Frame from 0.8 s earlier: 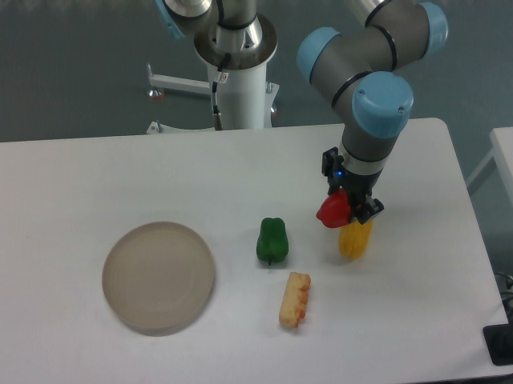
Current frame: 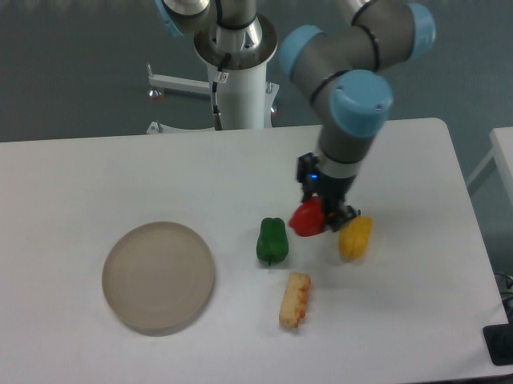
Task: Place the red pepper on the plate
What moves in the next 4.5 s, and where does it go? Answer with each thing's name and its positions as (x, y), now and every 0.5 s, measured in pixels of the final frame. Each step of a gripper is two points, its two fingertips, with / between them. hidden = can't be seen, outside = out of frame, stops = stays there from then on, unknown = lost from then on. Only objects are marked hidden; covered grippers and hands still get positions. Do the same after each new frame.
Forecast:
red bell pepper: (309, 217) (247, 236) (186, 256) (152, 267) stops
black two-finger gripper: (305, 202)/(325, 227) (243, 222)/(262, 246) (180, 242)/(199, 265) (177, 244)/(198, 270) (247, 225)/(275, 257) (318, 206)/(351, 243) (333, 196)/(363, 234) (348, 185)/(374, 224) stops

